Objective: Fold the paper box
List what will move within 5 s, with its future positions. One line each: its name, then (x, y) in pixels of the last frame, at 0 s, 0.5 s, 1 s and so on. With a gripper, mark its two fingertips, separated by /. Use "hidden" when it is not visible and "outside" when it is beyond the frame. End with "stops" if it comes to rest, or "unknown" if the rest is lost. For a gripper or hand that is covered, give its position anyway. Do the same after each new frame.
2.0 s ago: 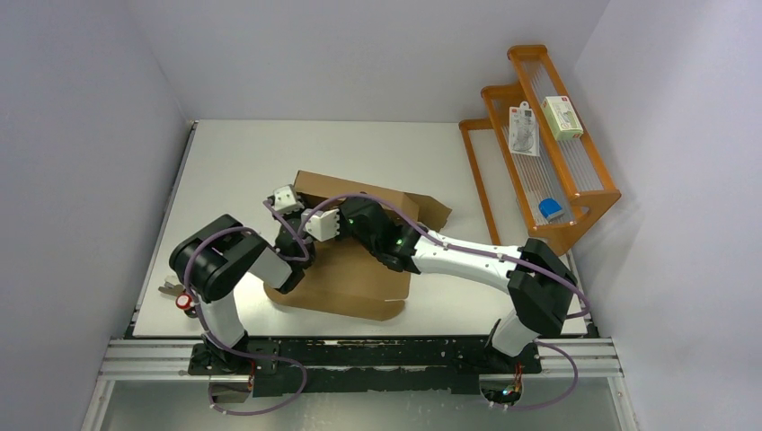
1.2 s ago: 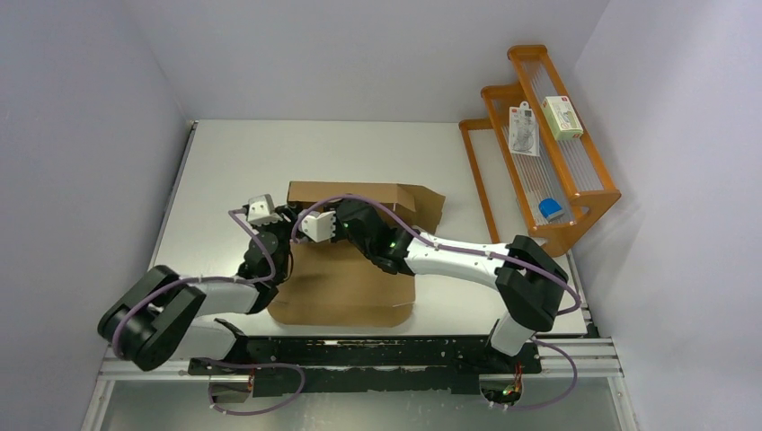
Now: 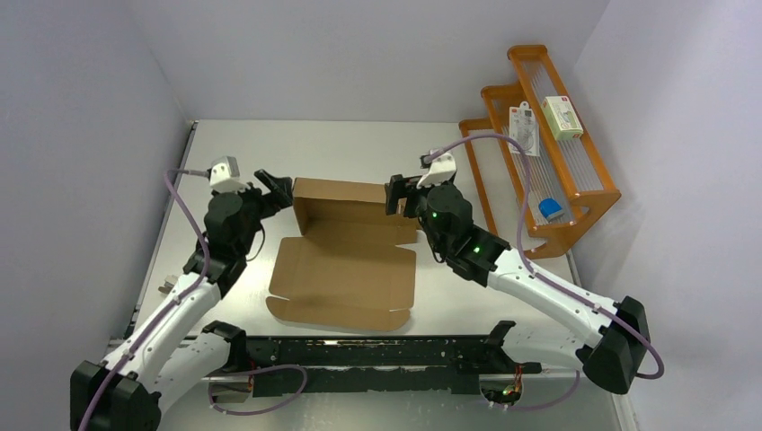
robot's left gripper: (260, 188)/(288, 178) (277, 188)/(301, 179) (298, 190)/(316, 184) (294, 197)/(311, 192) (288, 202)/(303, 197) (287, 202)/(302, 197) (287, 202)/(302, 197) (287, 202)/(302, 197) (287, 202)/(303, 197) (287, 202)/(302, 197) (275, 201)/(296, 193)
robot's right gripper: (387, 183)/(422, 178) (391, 186)/(421, 191) (384, 196)/(406, 201) (381, 193)/(398, 197) (383, 196)/(405, 199) (408, 220)/(431, 223) (410, 229)/(432, 234) (405, 232)/(423, 238) (402, 227)/(406, 228) (387, 227)/(391, 227) (387, 221)/(400, 220)

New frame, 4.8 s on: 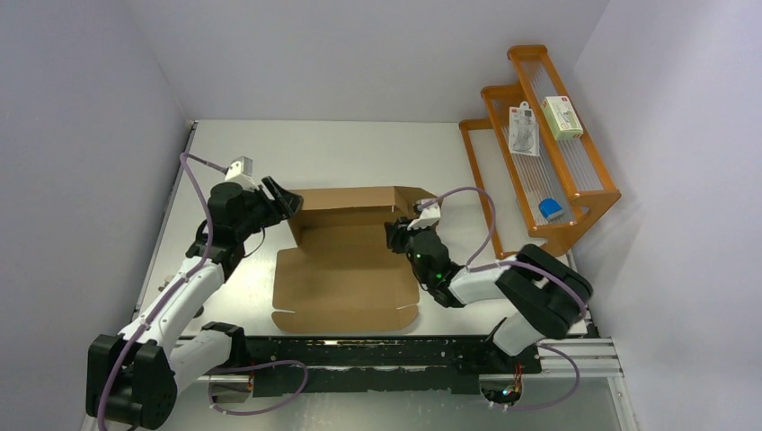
brown cardboard box: (349, 257) (350, 256) (350, 256) (350, 256) (350, 256) (351, 257) (347, 258) (344, 256) (336, 250) stops
robot's left gripper: (282, 203)/(300, 197) (263, 184)/(288, 176) (265, 191)/(292, 184) (270, 191)/(297, 187) (279, 194)/(304, 190) (286, 195)/(309, 193) (290, 194)/(310, 192) (288, 194)/(307, 192) (261, 178)/(288, 178) (323, 234)/(345, 244) (354, 247)/(379, 263)
robot's right gripper: (386, 222)/(396, 221) (393, 228)/(412, 225) (410, 199)/(443, 190) (410, 181)/(434, 157) (405, 200)/(416, 178) (403, 203)/(408, 192) (400, 203)/(402, 201) (397, 200)/(399, 199) (394, 203)/(405, 192) (404, 209)/(414, 200) (406, 213)/(412, 207)

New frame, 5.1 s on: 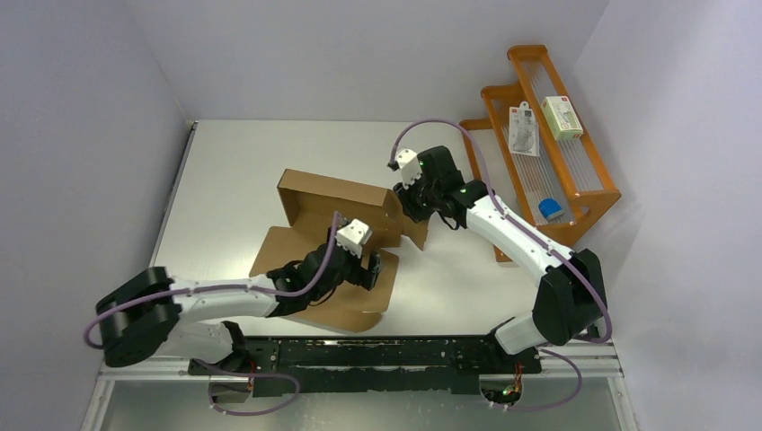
brown cardboard box: (331, 248) (330, 248) (328, 247) (324, 247) (317, 246) (312, 247) stops
robot's left gripper: (357, 246)/(384, 263) (372, 245)/(399, 262) (370, 236)/(398, 249) (372, 230)/(394, 237) (369, 230)/(381, 232) (364, 232)/(391, 241) (355, 228)/(374, 232) (346, 224)/(361, 225) (349, 231)/(362, 232) (348, 231)/(359, 232) (355, 233)/(364, 233)
robot's right gripper: (405, 212)/(411, 206) (400, 210)/(405, 205) (398, 211)/(402, 207) (399, 210)/(402, 207) (399, 210)/(401, 208) (393, 212)/(394, 211) (393, 212)/(393, 212) (393, 213)/(394, 212) (376, 202)/(386, 190) (365, 204)/(370, 197) (365, 199)/(365, 199)

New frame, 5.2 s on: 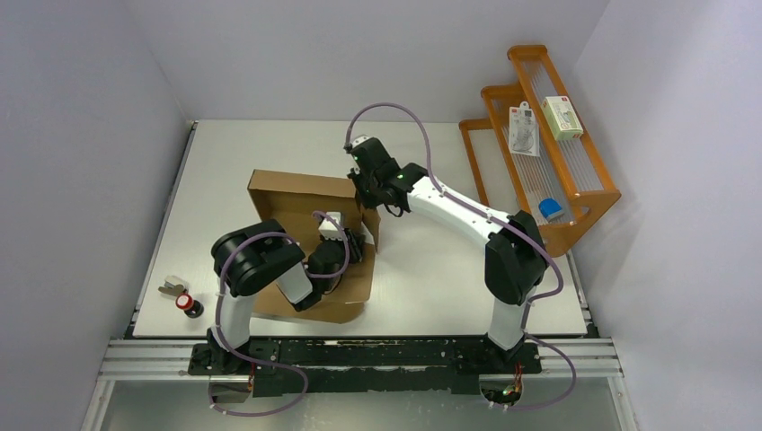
brown cardboard box: (308, 244) (306, 239) (307, 238) (314, 236) (336, 254) (341, 258) (344, 261) stops
robot's left gripper: (358, 234)/(366, 235) (352, 234)/(367, 236) (332, 244)/(344, 244) (340, 243)/(349, 242) (360, 254)/(368, 254) (366, 257)/(373, 257) (366, 258)/(374, 257) (366, 259)/(374, 259) (368, 259)/(376, 259) stops
robot's right gripper: (365, 198)/(366, 198) (366, 195)/(367, 195) (367, 195)/(369, 194) (378, 197)/(379, 197) (381, 195)/(383, 194) (384, 199)/(390, 199) (391, 188)/(402, 187) (423, 163)/(437, 161) (406, 200)/(414, 196) (393, 221)/(401, 215) (386, 230)/(395, 222)

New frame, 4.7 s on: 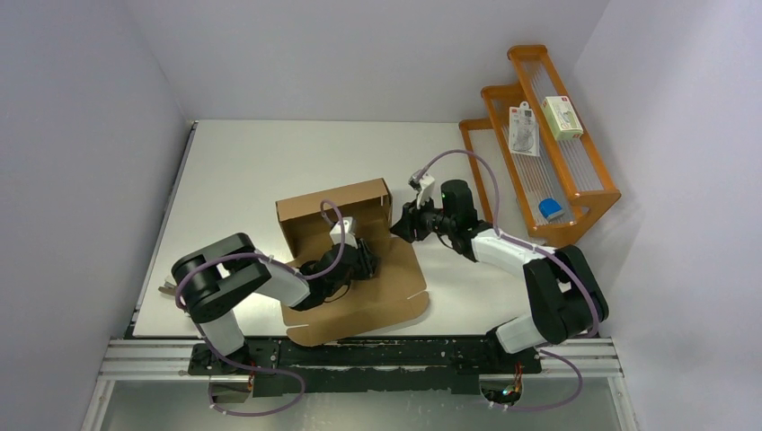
robot's left gripper: (372, 259)/(380, 259) (373, 259)/(382, 260) (364, 268)/(382, 271) (358, 267)/(378, 272) (349, 217)/(375, 224) (303, 180)/(335, 181) (322, 188)/(348, 189) (336, 190)/(356, 192) stops
robot's right gripper: (390, 229)/(398, 223) (385, 228)/(394, 219) (384, 229)/(393, 220) (379, 234)/(387, 225) (377, 229)/(385, 219) (374, 230)/(381, 219) (369, 228)/(377, 216) (365, 226)/(372, 213) (360, 221)/(367, 210) (357, 217)/(364, 207) (354, 212)/(360, 204)

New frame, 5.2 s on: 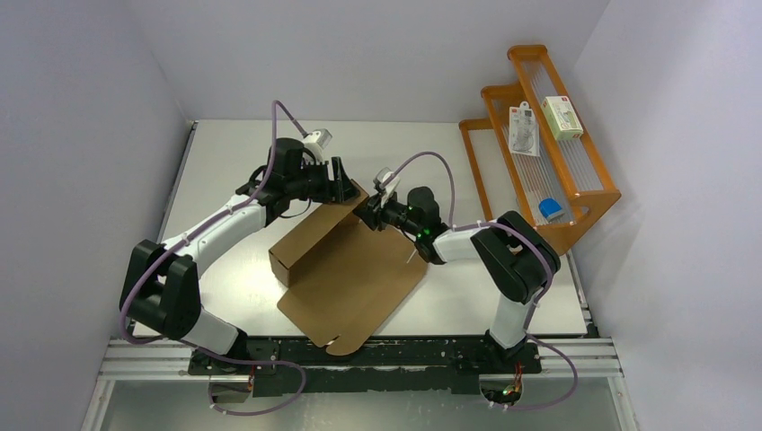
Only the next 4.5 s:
robot's left gripper: (342, 192)/(360, 193) (343, 192)/(359, 193) (349, 192)/(363, 191) (351, 190)/(362, 189) (351, 190)/(361, 188) (351, 191)/(361, 189) (342, 193)/(356, 192) (316, 181)/(341, 183) (324, 201)/(353, 214) (332, 210)/(356, 227)
robot's right gripper: (353, 210)/(359, 202) (355, 206)/(359, 203) (364, 203)/(367, 201) (359, 199)/(364, 196) (362, 196)/(365, 195) (369, 194)/(372, 193) (368, 195)/(380, 192) (381, 193)/(406, 188) (406, 196)/(437, 196) (422, 203)/(453, 204)

